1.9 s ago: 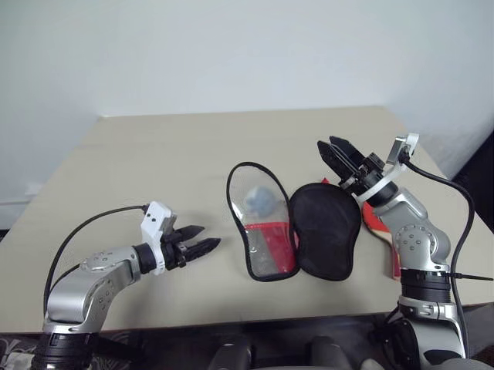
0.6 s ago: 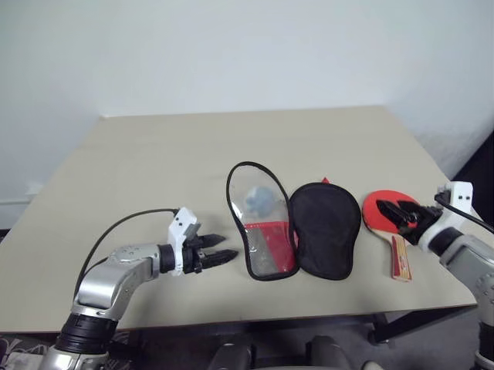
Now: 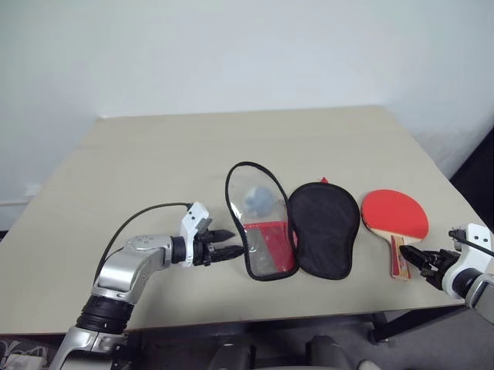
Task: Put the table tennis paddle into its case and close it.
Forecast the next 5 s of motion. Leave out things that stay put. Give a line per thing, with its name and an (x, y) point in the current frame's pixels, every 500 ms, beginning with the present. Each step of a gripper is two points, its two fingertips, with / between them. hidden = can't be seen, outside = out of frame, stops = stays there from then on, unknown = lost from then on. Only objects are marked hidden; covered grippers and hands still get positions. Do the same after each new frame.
red table tennis paddle: (395, 227) (395, 227) (391, 218) (347, 213) (316, 216) (318, 220) stops
red and black paddle case: (294, 225) (294, 225) (289, 226) (286, 226) (286, 226) (287, 226) (288, 226) (291, 225) (300, 225) (316, 230) (316, 230)
left gripper: (245, 250)/(235, 234) (246, 252)/(235, 237) (247, 253)/(236, 238) (249, 254)/(237, 238) (250, 252)/(238, 236) (251, 253)/(239, 236) (251, 253)/(240, 237) (255, 252)/(244, 237) (277, 250)/(266, 233) (313, 247)/(301, 232) (313, 254)/(304, 244)
right gripper: (399, 247)/(418, 251) (381, 249)/(403, 251) (385, 241)/(398, 241) (347, 237)/(358, 237) (318, 240)/(329, 240) (317, 242)/(328, 241) (318, 242)/(329, 241) (317, 223)/(331, 224) (350, 175)/(361, 176) (377, 160)/(387, 163) (375, 168)/(393, 177)

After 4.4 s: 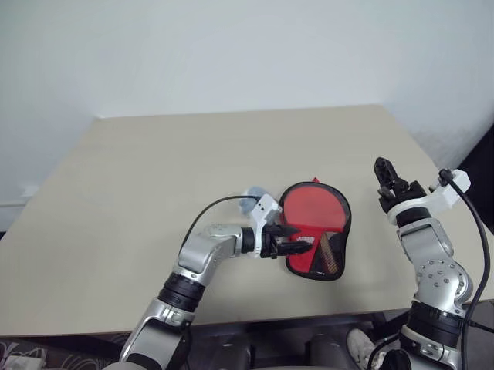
red table tennis paddle: (317, 222) (318, 222) (318, 222) (318, 224) (324, 249) (327, 268) (327, 273) (326, 277) stops
red and black paddle case: (316, 230) (316, 230) (317, 230) (316, 231) (322, 258) (326, 278) (325, 284) (325, 290) stops
blue and white plush zipper charm: (256, 201) (255, 202) (253, 202) (252, 203) (267, 209) (273, 217) (273, 220) stops
left gripper: (313, 246)/(300, 230) (313, 253)/(303, 241) (313, 259)/(306, 253) (313, 264)/(308, 262) (318, 298)/(312, 294) (319, 318)/(312, 313) (309, 310)/(303, 305) (298, 301)/(293, 298) (303, 291)/(297, 277) (320, 294)/(315, 265) (327, 291)/(321, 261)
right gripper: (377, 158)/(386, 160) (375, 166)/(392, 174) (373, 174)/(398, 188) (371, 181)/(402, 199) (367, 190)/(398, 206) (364, 196)/(395, 211) (363, 195)/(394, 209) (362, 194)/(394, 207) (347, 182)/(375, 191) (330, 168)/(353, 173) (282, 196)/(300, 192)

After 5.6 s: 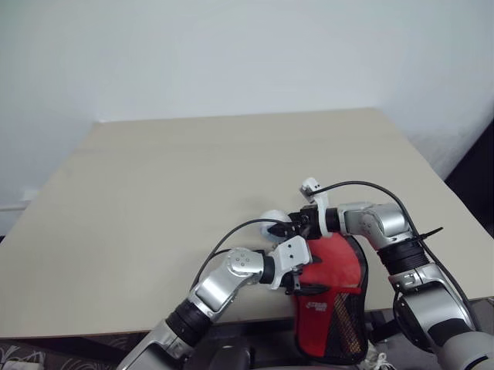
red table tennis paddle: (326, 277) (326, 277) (328, 278) (330, 279) (333, 280) (336, 281) (339, 282) (340, 282) (337, 281) stops
red and black paddle case: (325, 290) (325, 290) (326, 290) (329, 291) (331, 292) (335, 293) (338, 294) (339, 294) (335, 293) stops
blue and white plush zipper charm: (276, 226) (281, 206) (311, 203) (367, 223) (406, 249) (396, 299) (402, 326) (409, 300) (387, 285) (386, 277) (397, 289)
left gripper: (330, 288)/(323, 260) (330, 286)/(322, 258) (331, 282)/(323, 256) (333, 279)/(324, 253) (335, 278)/(326, 253) (339, 279)/(329, 254) (341, 280)/(333, 255) (342, 279)/(334, 255) (338, 277)/(329, 252) (335, 267)/(324, 245) (330, 253)/(317, 236)
right gripper: (267, 230)/(283, 217) (278, 208)/(290, 202) (310, 204)/(321, 202) (366, 224)/(378, 225) (406, 252)/(419, 253) (394, 302)/(409, 298) (400, 329)/(416, 327) (406, 304)/(422, 303) (379, 285)/(396, 283) (380, 264)/(398, 265) (408, 242)/(425, 246)

